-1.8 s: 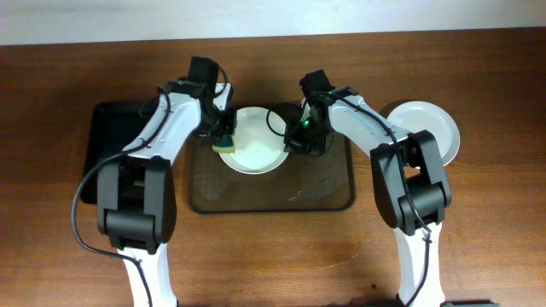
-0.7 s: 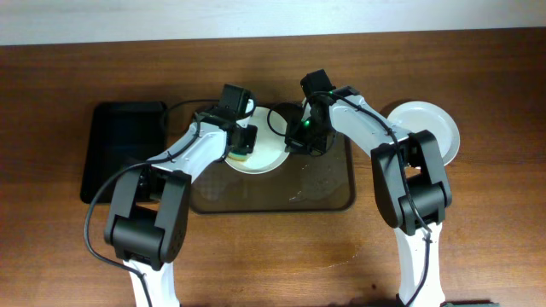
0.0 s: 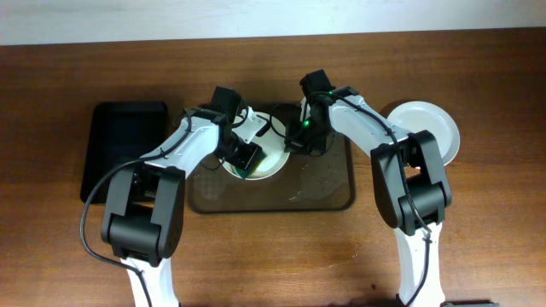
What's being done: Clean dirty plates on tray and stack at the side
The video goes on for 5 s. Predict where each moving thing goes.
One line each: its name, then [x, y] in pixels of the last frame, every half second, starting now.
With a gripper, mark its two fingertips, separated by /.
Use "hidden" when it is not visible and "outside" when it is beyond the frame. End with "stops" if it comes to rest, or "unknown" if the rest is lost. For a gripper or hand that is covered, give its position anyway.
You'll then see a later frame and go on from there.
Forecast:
white plate: [255, 146] [252, 138] [251, 142] [268, 138] [307, 108] [351, 108] [396, 108] [428, 128] [421, 134] stops
green and yellow sponge: [248, 165] [230, 140] [253, 144] [203, 124] [199, 126] [198, 127] [197, 128] [184, 128] [133, 134] [134, 158] [134, 158]
robot's left gripper: [257, 163]/[257, 163] [228, 129]/[228, 129] [259, 139]/[259, 139] [203, 120]/[203, 120] [200, 121]/[200, 121] [198, 123]/[198, 123] [198, 123]/[198, 123] [197, 123]/[197, 123] [122, 121]/[122, 121] [107, 129]/[148, 117] [102, 116]/[145, 102]
robot's right gripper: [287, 151]/[287, 151] [285, 151]/[285, 151] [285, 152]/[285, 152] [308, 138]/[308, 138] [329, 116]/[329, 116] [328, 110]/[328, 110] [409, 120]/[409, 120] [443, 143]/[465, 160] [413, 114]/[447, 134] [413, 118]/[451, 136] [445, 163]/[500, 175]

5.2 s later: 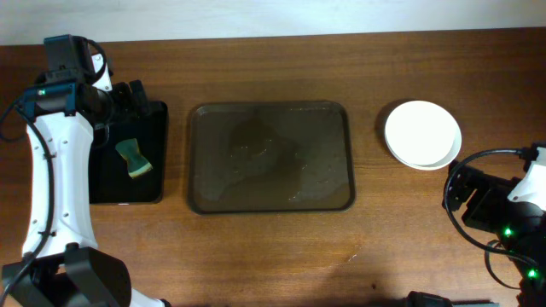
robot's left gripper: [102, 116]/[145, 102] [103, 117]/[146, 102] [103, 116]/[146, 102] [103, 116]/[146, 102] [125, 136]/[173, 134] [131, 185]/[180, 186] [131, 195]/[179, 195] stops
robot's right gripper: [451, 164]/[508, 179] [387, 180]/[435, 173] [376, 188]/[419, 182] stops

